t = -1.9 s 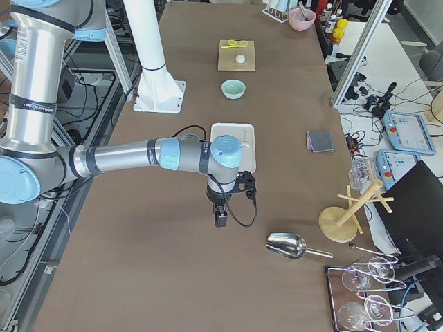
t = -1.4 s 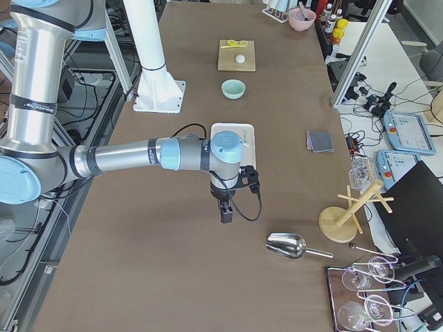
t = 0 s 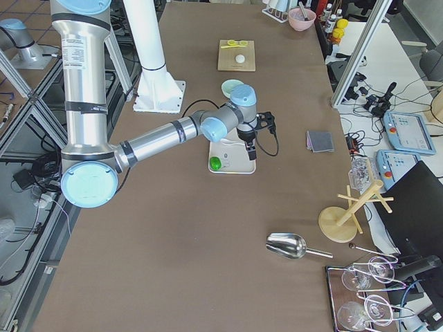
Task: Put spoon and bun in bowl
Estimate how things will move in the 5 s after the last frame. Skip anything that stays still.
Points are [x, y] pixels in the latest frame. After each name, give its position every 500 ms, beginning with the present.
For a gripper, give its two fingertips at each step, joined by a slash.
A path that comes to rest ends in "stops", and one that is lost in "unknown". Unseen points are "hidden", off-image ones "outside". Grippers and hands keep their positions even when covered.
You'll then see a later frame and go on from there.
white spoon: [234, 142] [234, 142] [234, 142] [234, 142] [234, 142] [236, 137] [238, 122] [239, 100] [236, 91] stops
robot's left gripper: outside outside outside outside outside outside outside outside outside outside/[252, 0] outside/[253, 4]
robot's right gripper: [248, 143]/[253, 159] [238, 138]/[239, 152] [236, 135]/[235, 147] [236, 138]/[236, 147] [236, 141]/[236, 148] [237, 141]/[237, 144] [242, 123]/[241, 126] [242, 99]/[240, 101] [237, 91]/[236, 93] [236, 88]/[233, 90] [243, 79]/[237, 87]

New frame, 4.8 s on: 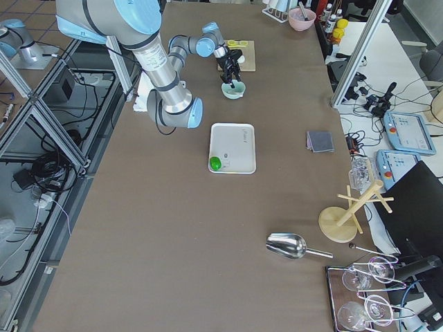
white bun: [240, 59] hidden hidden [240, 59] [240, 62] [241, 66] [238, 71] [235, 77] [233, 81] [231, 86] [231, 86]
robot's left gripper: outside/[253, 1] [257, 11]/[251, 15] [250, 34]/[245, 39] [244, 51]/[239, 56] [242, 58]/[240, 60] [244, 61]/[244, 62] [239, 72]/[239, 73] [231, 82]/[230, 83] [231, 81]/[228, 84] [238, 71]/[235, 76] [256, 46]/[252, 53]
robot's right gripper: [239, 83]/[234, 88] [249, 81]/[244, 91] [262, 94]/[262, 106] [270, 110]/[276, 125] [270, 117]/[276, 132] [268, 122]/[276, 137] [266, 135]/[275, 151] [265, 137]/[274, 154] [266, 138]/[275, 154] [265, 157]/[272, 175] [249, 184]/[254, 205]

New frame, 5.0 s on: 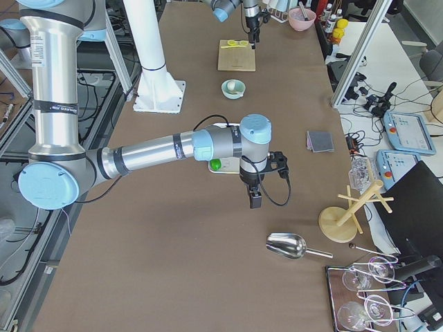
robot's left gripper: [257, 43]/[253, 50] [266, 6]/[260, 13] outside outside outside stops
robot's right gripper: [247, 185]/[253, 207] [232, 196]/[237, 219] [230, 198]/[234, 222] [230, 199]/[234, 222] [229, 199]/[233, 223] [227, 204]/[230, 228] stops

